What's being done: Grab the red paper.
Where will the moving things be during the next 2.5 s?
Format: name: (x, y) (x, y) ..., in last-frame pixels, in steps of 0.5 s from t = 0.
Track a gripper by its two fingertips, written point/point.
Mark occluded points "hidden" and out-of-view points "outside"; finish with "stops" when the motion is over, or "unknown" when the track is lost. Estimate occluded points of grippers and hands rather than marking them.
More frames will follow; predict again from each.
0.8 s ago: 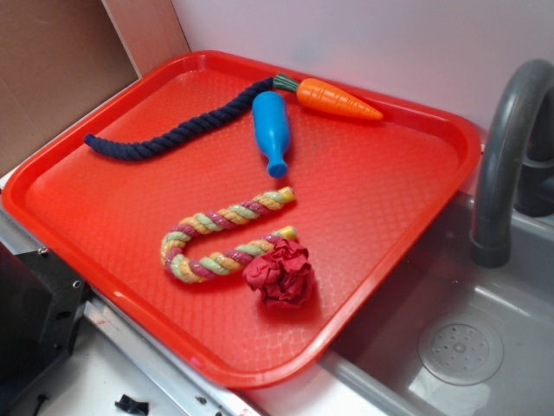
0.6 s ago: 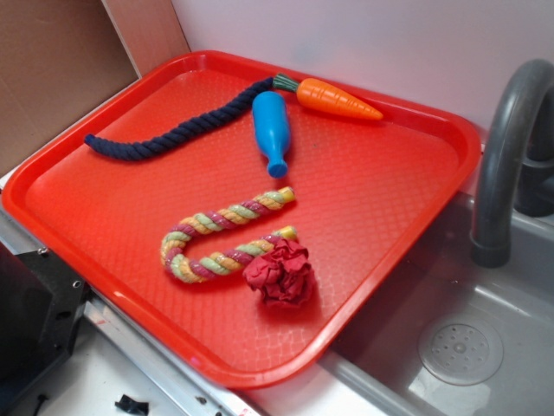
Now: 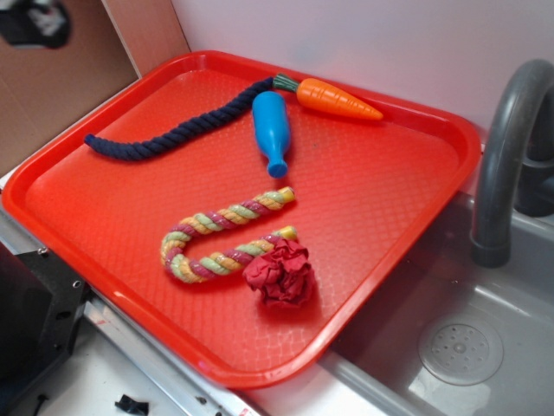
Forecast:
crumpled red paper: (280, 274) (281, 274) (286, 276) (283, 272) (246, 241) (217, 216)
robot's right gripper: outside/(55, 39) (118, 143)/(205, 118) (239, 249)/(320, 224) (274, 294)/(353, 277) (281, 300)/(347, 287) (206, 191)/(264, 190)

